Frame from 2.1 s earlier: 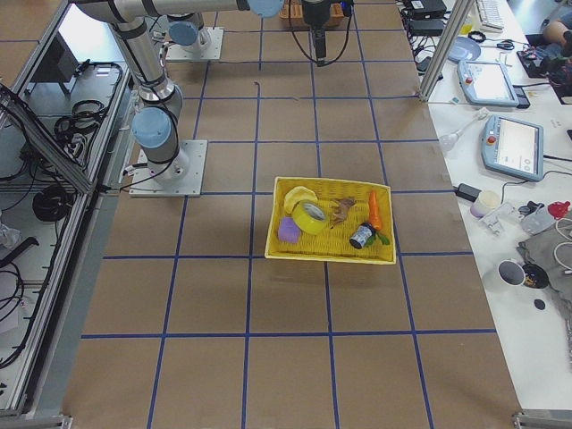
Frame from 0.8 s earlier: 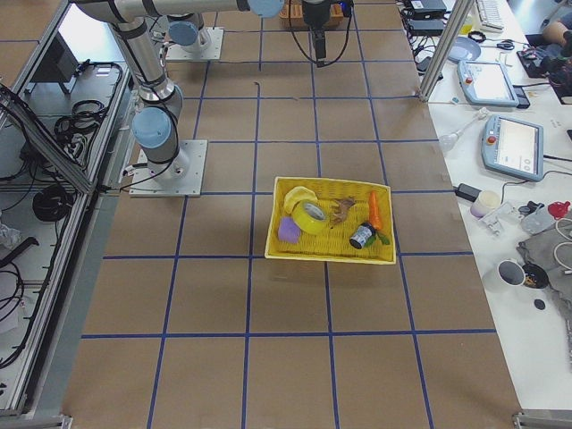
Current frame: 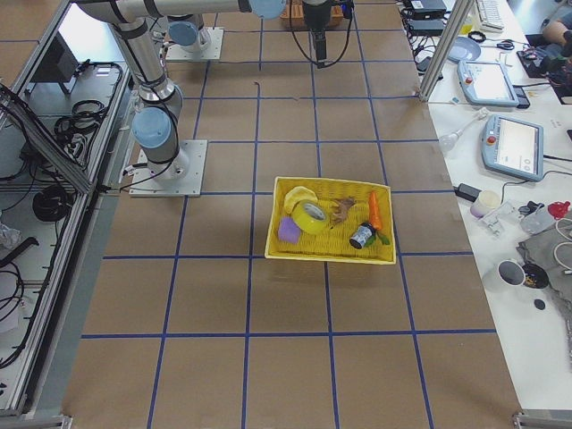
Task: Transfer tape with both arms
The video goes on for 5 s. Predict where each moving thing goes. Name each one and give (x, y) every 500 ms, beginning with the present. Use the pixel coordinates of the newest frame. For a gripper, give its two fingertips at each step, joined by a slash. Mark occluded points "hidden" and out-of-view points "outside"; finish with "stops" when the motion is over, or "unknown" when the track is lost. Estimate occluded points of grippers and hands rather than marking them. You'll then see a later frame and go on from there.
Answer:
yellow tape roll: (310, 217) (310, 217) (310, 217) (310, 217) (310, 217) (310, 217) (310, 217) (313, 211) (317, 203) (325, 180) (343, 126)
robot's right gripper: (318, 50)/(321, 67) (318, 50)/(321, 67) (319, 53)/(323, 71) (325, 97)/(335, 117) (336, 160)/(348, 181) (327, 204)/(337, 226) (315, 219)/(325, 241) (312, 222)/(317, 234) (318, 222)/(320, 228) (338, 189)/(341, 194) (357, 126)/(362, 130)

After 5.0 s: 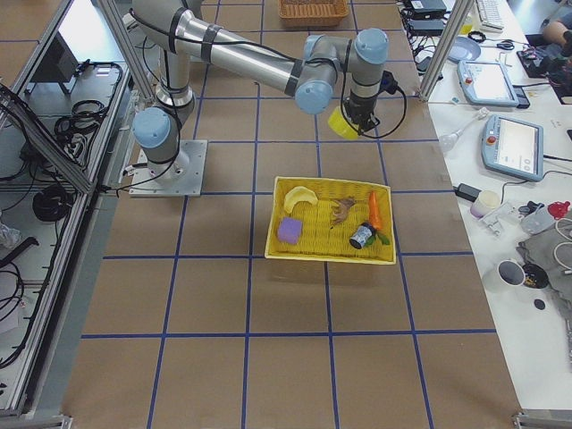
yellow tape roll: (344, 123) (342, 102) (346, 93) (353, 93) stops
robot's left gripper: outside outside outside outside outside outside outside outside (342, 8)/(343, 19) (356, 50)/(359, 62) (360, 72)/(363, 84)
robot's right gripper: (358, 124)/(362, 128) (354, 101)/(358, 104) (358, 93)/(361, 97) (362, 93)/(365, 96) (360, 94)/(364, 98) (359, 83)/(369, 98) (349, 66)/(359, 82) (320, 56)/(327, 73) (307, 48)/(313, 65) (308, 49)/(313, 67) (312, 46)/(318, 63)

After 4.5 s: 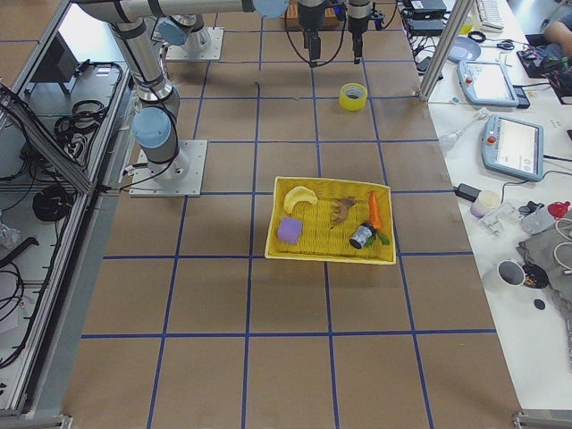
yellow tape roll: (353, 97) (353, 97) (353, 90) (353, 69) (353, 49) hidden hidden hidden hidden hidden hidden
robot's left gripper: (356, 48)/(358, 59) (361, 71)/(363, 83) (356, 84)/(357, 95) (355, 89)/(355, 92) (355, 59)/(355, 61) (348, 12)/(348, 14) outside outside (323, 4)/(322, 7) outside outside

